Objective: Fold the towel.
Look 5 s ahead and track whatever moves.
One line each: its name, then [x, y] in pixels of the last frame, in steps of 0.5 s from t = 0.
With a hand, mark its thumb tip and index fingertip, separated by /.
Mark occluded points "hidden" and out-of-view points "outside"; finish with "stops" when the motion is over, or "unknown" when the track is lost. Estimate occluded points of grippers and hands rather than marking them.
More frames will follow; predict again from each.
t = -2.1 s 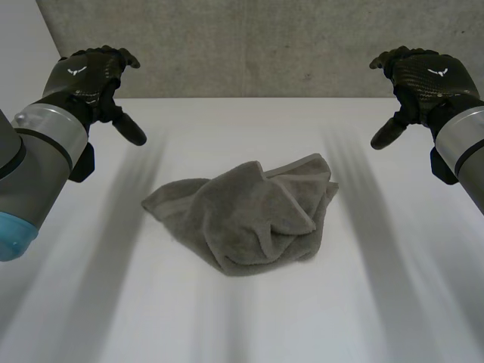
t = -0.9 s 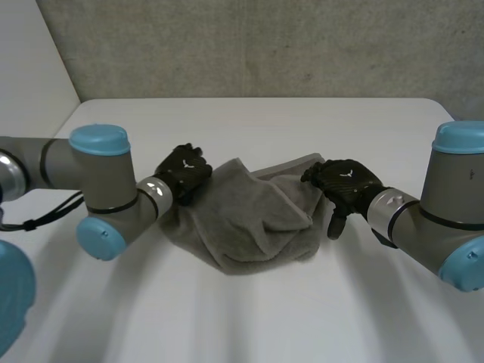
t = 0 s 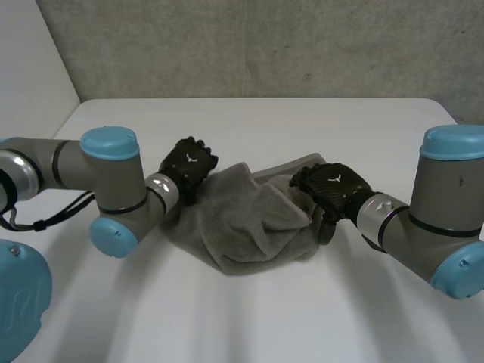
gray terry towel: [246, 214] [237, 222] [229, 231] [229, 231] [228, 232] [222, 235] [225, 236] [228, 236] stops
left robot hand: [190, 203]/[216, 163] [150, 231]/[178, 192] [124, 266]/[157, 203] [185, 250]/[213, 202] [184, 246]/[196, 227] [138, 249]/[148, 224] [134, 255]/[144, 231] [130, 262]/[141, 238] [126, 268]/[138, 244] [126, 271]/[137, 249] [127, 265]/[138, 244]
right robot hand: [323, 242]/[290, 185] [321, 244]/[290, 187] [314, 249]/[278, 191] [317, 255]/[278, 198] [316, 245]/[276, 189] [312, 208]/[273, 153] [316, 236]/[275, 182] [320, 263]/[278, 211] [322, 283]/[281, 235] [312, 267]/[284, 239] [306, 243]/[289, 230]

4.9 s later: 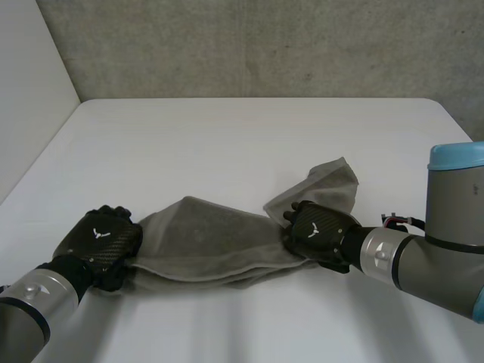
gray terry towel: [231, 237] [234, 231] [238, 144] [250, 190] [254, 210] [255, 215] [255, 215] [256, 215] [265, 197] [270, 193] [266, 217]
left robot hand: [126, 275]/[137, 253] [132, 229]/[141, 206] [129, 154]/[136, 136] [138, 209]/[147, 189] [136, 230]/[146, 210] [131, 235]/[140, 215] [131, 236]/[141, 216] [130, 237]/[139, 216] [112, 205]/[120, 185] [102, 191]/[109, 171] [112, 214]/[121, 195]
right robot hand: [304, 255]/[287, 243] [315, 194]/[295, 178] [335, 145]/[318, 123] [331, 212]/[308, 188] [337, 233]/[306, 197] [347, 235]/[308, 184] [336, 252]/[303, 223] [349, 236]/[327, 221] [394, 186]/[380, 171] [432, 167]/[422, 152] [446, 205]/[436, 190]

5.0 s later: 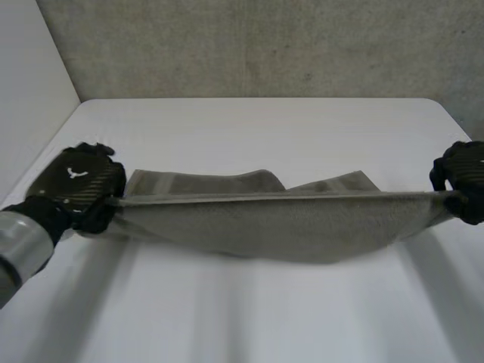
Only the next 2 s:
gray terry towel: [265, 216] [276, 222] [272, 217] stops
left robot hand: [110, 215]/[119, 196] [149, 200]/[161, 183] [162, 193]/[174, 176] [152, 212]/[174, 156] [132, 210]/[148, 148]
right robot hand: [448, 205]/[438, 190] [420, 198]/[409, 183] [404, 192]/[392, 174] [414, 220]/[389, 161] [411, 226]/[386, 168]

